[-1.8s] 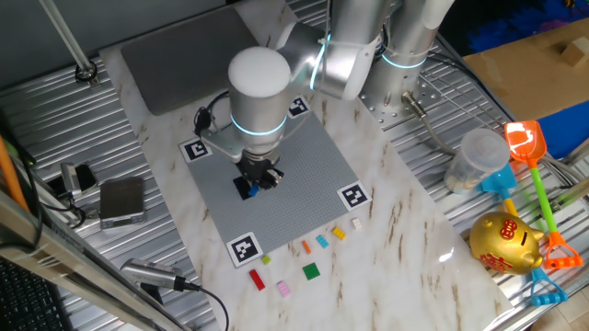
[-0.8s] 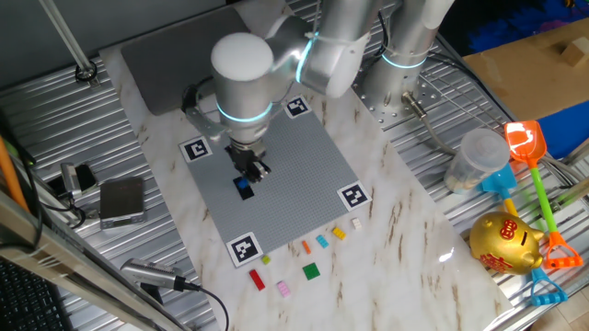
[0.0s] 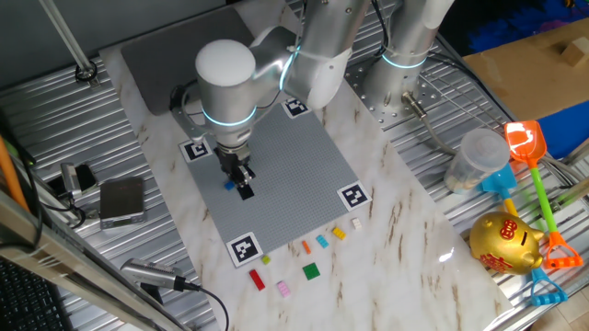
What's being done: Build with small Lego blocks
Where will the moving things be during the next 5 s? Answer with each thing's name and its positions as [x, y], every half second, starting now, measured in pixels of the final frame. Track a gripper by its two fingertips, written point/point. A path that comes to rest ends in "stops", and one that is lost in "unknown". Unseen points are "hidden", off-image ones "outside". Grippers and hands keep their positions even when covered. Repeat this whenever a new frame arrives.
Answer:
gripper: [237, 184]/[234, 180] [237, 183]/[235, 179] [237, 184]/[235, 180] [240, 182]/[238, 178] [241, 181]/[239, 177] [242, 180]/[240, 176] [242, 181]/[240, 177] [242, 181]/[240, 177] [242, 182]/[239, 177] [246, 186]/[234, 170] [245, 174]/[229, 159]

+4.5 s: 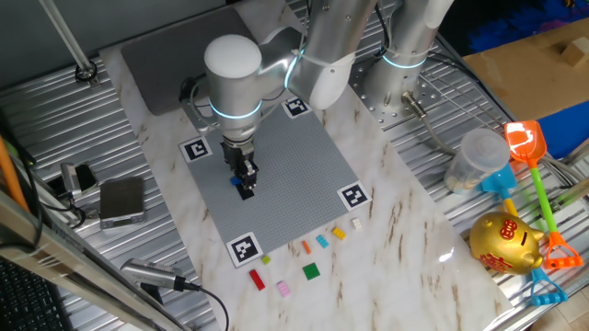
gripper: [246, 186]/[234, 170] [245, 174]/[229, 159] [239, 162]/[232, 159] [238, 164]/[238, 164] [240, 170]/[240, 170] [239, 174]/[239, 174] stops

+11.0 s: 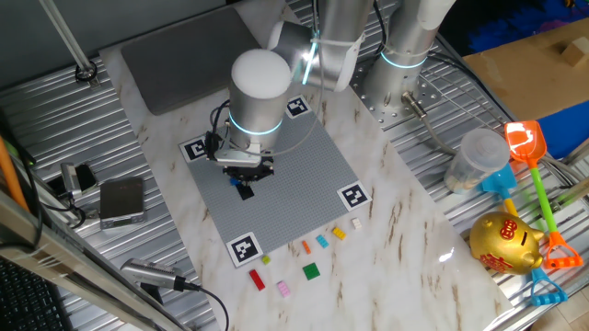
gripper: [246, 183]/[246, 183] [246, 183]/[246, 183] [246, 182]/[246, 182] [251, 192]/[251, 192] [263, 218]/[263, 218] [269, 229]/[269, 229] [269, 228]/[269, 228] [270, 230]/[270, 230] [277, 262]/[277, 262] [277, 273]/[277, 273] [278, 273]/[278, 273]

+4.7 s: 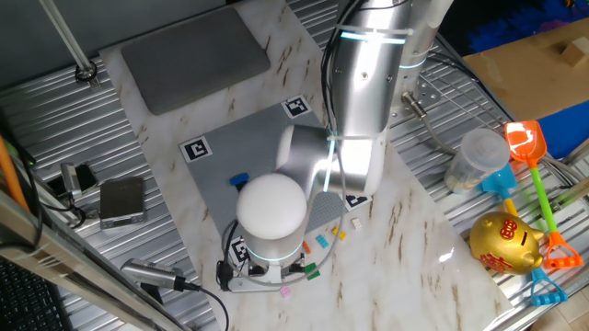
gripper: [278, 273]/[278, 273] [278, 273]/[278, 273] [278, 273]/[278, 273] [277, 274]/[277, 274] [272, 272]/[272, 272] [268, 275]/[268, 275] [265, 279]/[264, 279] [266, 279]/[258, 281] stops

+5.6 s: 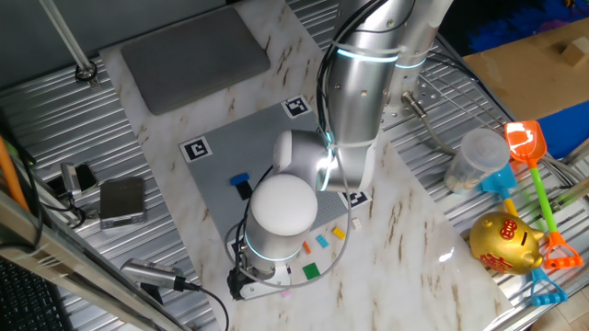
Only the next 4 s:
gripper: [262, 282]/[256, 283] [263, 276]/[258, 277] [264, 253]/[259, 254] [270, 235]/[265, 236] [273, 229]/[268, 230] stops

